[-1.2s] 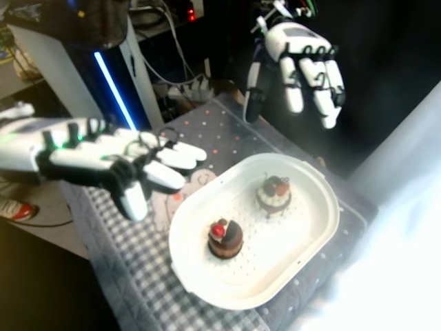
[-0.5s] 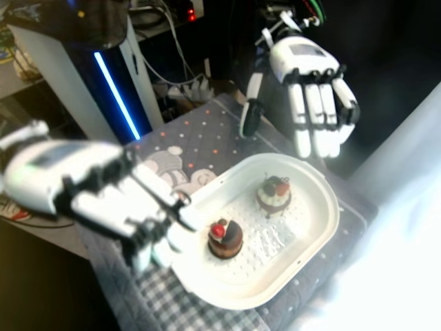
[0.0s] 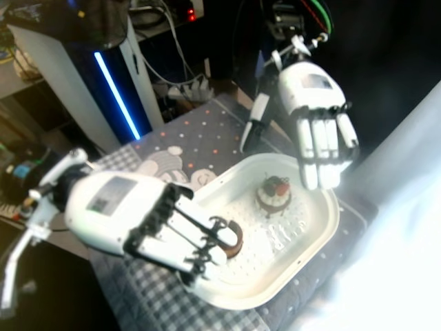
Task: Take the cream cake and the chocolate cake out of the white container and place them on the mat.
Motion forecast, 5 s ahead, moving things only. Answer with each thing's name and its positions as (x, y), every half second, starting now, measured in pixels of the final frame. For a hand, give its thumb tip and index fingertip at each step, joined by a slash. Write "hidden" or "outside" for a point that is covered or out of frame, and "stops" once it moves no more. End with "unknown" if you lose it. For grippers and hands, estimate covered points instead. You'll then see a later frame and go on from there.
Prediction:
chocolate cake with red cherry: (225, 239) (225, 239) (225, 239) (225, 239) hidden hidden hidden hidden (204, 174) (179, 163) (159, 165)
cream cake with fruit topping: (274, 196) (274, 196) (274, 196) (274, 196) (273, 193) (272, 187) (267, 170) (259, 144) (250, 119) (235, 104) (226, 106)
left robot hand: (167, 215)/(235, 241) (183, 220)/(237, 245) (195, 224)/(240, 248) (203, 229)/(241, 247) (208, 233)/(235, 244) (206, 235)/(233, 245) (200, 219)/(229, 228) (192, 192)/(223, 200) (184, 164)/(217, 171) (160, 151)/(190, 159) (143, 154)/(170, 164)
right robot hand: (245, 152)/(311, 188) (246, 163)/(297, 204) (249, 172)/(290, 215) (256, 178)/(289, 219) (262, 182)/(285, 217) (263, 180)/(286, 209) (259, 163)/(280, 189) (252, 137)/(270, 162) (245, 110)/(259, 135) (231, 96)/(242, 120) (221, 98)/(232, 121)

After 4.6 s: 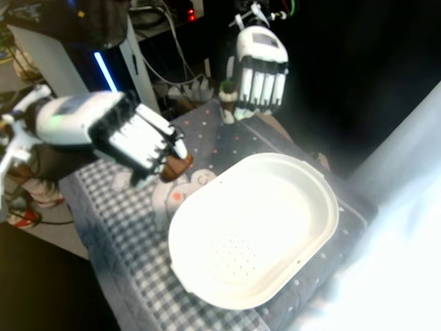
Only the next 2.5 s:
chocolate cake with red cherry: (174, 161) (155, 166) (150, 170) (153, 174) stops
cream cake with fruit topping: (232, 101) (224, 107) (218, 118) (216, 130) stops
left robot hand: (156, 149)/(185, 157) (139, 155)/(166, 166) (132, 158)/(164, 169) (128, 158)/(170, 168) (91, 156)/(141, 166) (45, 156)/(103, 163)
right robot hand: (228, 93)/(239, 117) (219, 99)/(230, 122) (211, 110)/(229, 135) (203, 120)/(233, 149) (214, 102)/(253, 124) (234, 83)/(275, 90)

